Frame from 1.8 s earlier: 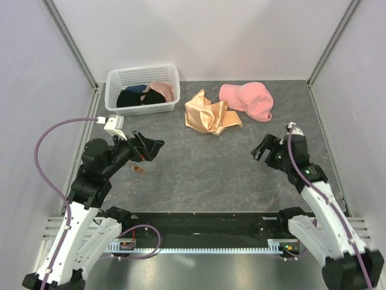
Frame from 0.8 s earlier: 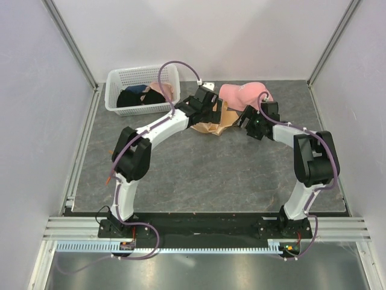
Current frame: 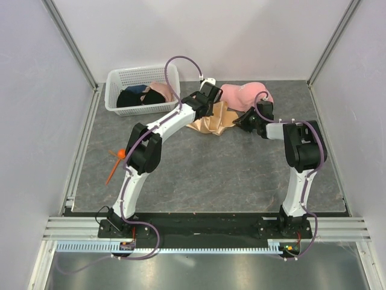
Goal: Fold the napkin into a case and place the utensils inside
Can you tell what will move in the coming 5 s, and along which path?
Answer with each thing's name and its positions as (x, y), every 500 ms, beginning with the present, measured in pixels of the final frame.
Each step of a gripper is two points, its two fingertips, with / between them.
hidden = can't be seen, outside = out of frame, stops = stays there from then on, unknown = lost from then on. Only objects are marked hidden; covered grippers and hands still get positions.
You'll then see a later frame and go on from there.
peach satin napkin: (210, 117) (209, 127) (210, 149) (212, 153) (214, 154) (214, 153) (214, 153) (220, 151) (224, 150) stops
robot's left gripper: (205, 111)/(206, 112) (183, 100)/(183, 100) (125, 131)/(125, 131) (168, 116)/(168, 116) (164, 140)/(178, 137) (162, 165)/(176, 162) (152, 159)/(164, 152) (180, 144)/(180, 144) (174, 147)/(180, 146) (171, 143)/(178, 140) (178, 143)/(184, 141)
robot's right gripper: (235, 122)/(235, 122) (256, 109)/(256, 109) (303, 138)/(303, 138) (274, 136)/(274, 136) (244, 140)/(263, 145) (242, 160)/(251, 163) (236, 161)/(241, 162) (235, 161)/(239, 162) (235, 159)/(239, 160) stops

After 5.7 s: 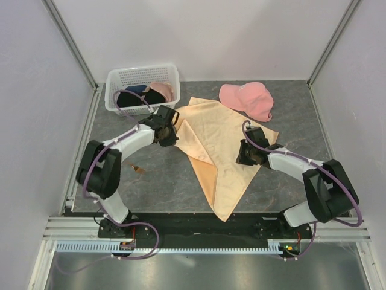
peach satin napkin: (223, 150) (215, 149) (215, 149) (219, 156) (218, 159) (215, 159) (213, 155) (213, 152) (217, 155) (217, 154) (217, 141)
robot's left gripper: (174, 143)/(174, 143) (146, 153)/(154, 150) (175, 153)/(179, 152) (169, 188)/(174, 187) (178, 170)/(185, 169) (185, 152)/(191, 150) (183, 148)/(189, 146) (177, 143)/(183, 141) (174, 153)/(181, 151) (188, 154)/(194, 152) (190, 140)/(197, 138)
robot's right gripper: (237, 161)/(239, 161) (239, 158)/(241, 158) (247, 156)/(249, 157) (256, 153)/(259, 154) (251, 148)/(257, 149) (245, 151)/(254, 152) (243, 151)/(251, 153) (239, 148)/(254, 151) (246, 171)/(261, 174) (245, 169)/(255, 172) (246, 147)/(259, 149)

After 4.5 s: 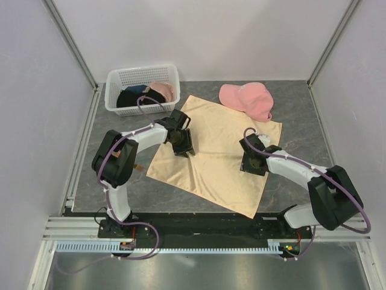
peach satin napkin: (217, 155) (217, 141) (217, 142) (217, 142) (217, 142) (217, 142) (217, 142) (217, 142) (217, 142) (217, 141) (210, 136)
robot's left gripper: (187, 156)/(194, 154) (190, 140)/(197, 138) (178, 146)/(188, 143) (165, 162)/(175, 159) (158, 162)/(169, 158) (147, 165)/(159, 159) (146, 172)/(155, 168) (148, 171)/(156, 167) (149, 169)/(157, 166) (154, 167)/(154, 167) (155, 136)/(155, 136)
robot's right gripper: (245, 170)/(255, 172) (246, 147)/(258, 150) (253, 163)/(270, 170) (258, 184)/(265, 189) (257, 186)/(261, 190) (259, 189)/(259, 189) (259, 187)/(259, 187) (259, 186)/(259, 186) (259, 186)/(259, 186) (259, 184)/(259, 184) (265, 148)/(265, 148)

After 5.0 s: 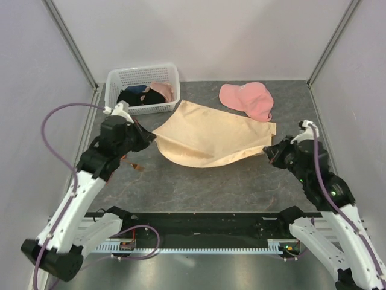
peach satin napkin: (210, 135) (209, 161) (211, 180) (213, 168) (214, 165) (215, 173) (215, 171) (213, 158) stops
robot's left gripper: (155, 135)/(155, 135) (116, 138)/(116, 138) (148, 106)/(148, 106) (164, 114)/(164, 114) (164, 119)/(164, 119) (159, 155)/(159, 155) (165, 176)/(165, 176) (166, 157)/(166, 157) (159, 149)/(159, 149) (159, 170)/(159, 170) (160, 176)/(160, 176)
robot's right gripper: (265, 148)/(265, 148) (324, 163)/(324, 163) (280, 112)/(280, 112) (258, 109)/(258, 109) (260, 116)/(260, 116) (271, 155)/(271, 155) (266, 173)/(266, 173) (259, 151)/(259, 151) (265, 149)/(265, 149) (268, 161)/(268, 161) (269, 172)/(269, 172)

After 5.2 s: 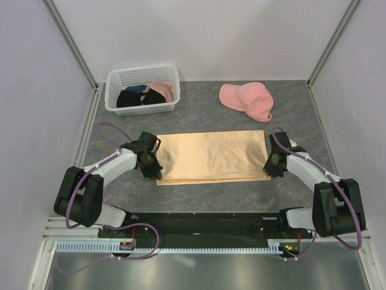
robot's left gripper: (160, 177)/(160, 177) (160, 179)/(160, 179) (158, 176)/(158, 176) (158, 181)/(158, 181) (158, 181)/(158, 181) (157, 182)/(157, 182) (152, 187)/(157, 183) (165, 182)/(165, 182) (162, 184)/(162, 184) (167, 147)/(167, 147) (164, 145)/(164, 145)
robot's right gripper: (268, 174)/(268, 174) (268, 174)/(268, 174) (269, 170)/(269, 170) (268, 177)/(268, 177) (268, 178)/(268, 178) (268, 178)/(268, 178) (267, 174)/(274, 178) (266, 167)/(275, 172) (270, 176)/(272, 177) (263, 137)/(267, 139) (262, 134)/(263, 134)

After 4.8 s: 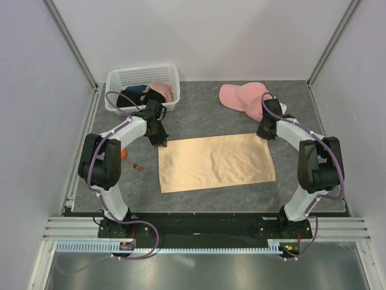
peach satin napkin: (215, 163) (215, 160) (215, 159) (216, 159) (217, 159) (219, 159) (225, 158) (218, 159) (211, 160) (206, 161) (206, 161)
robot's left gripper: (166, 145)/(166, 145) (162, 144)/(162, 144) (160, 136)/(160, 136) (192, 154)/(192, 154) (197, 155)/(198, 155) (197, 156)/(198, 156) (195, 157)/(196, 157) (179, 172)/(179, 172) (180, 172)/(180, 172) (179, 168)/(179, 167) (182, 170)/(182, 170)
robot's right gripper: (262, 136)/(263, 137) (261, 133)/(262, 134) (259, 132)/(273, 136) (259, 155)/(275, 158) (260, 154)/(271, 157) (262, 154)/(262, 154) (274, 147)/(274, 147) (245, 140)/(245, 140) (212, 151)/(212, 151) (198, 154)/(198, 154) (193, 153)/(193, 153)

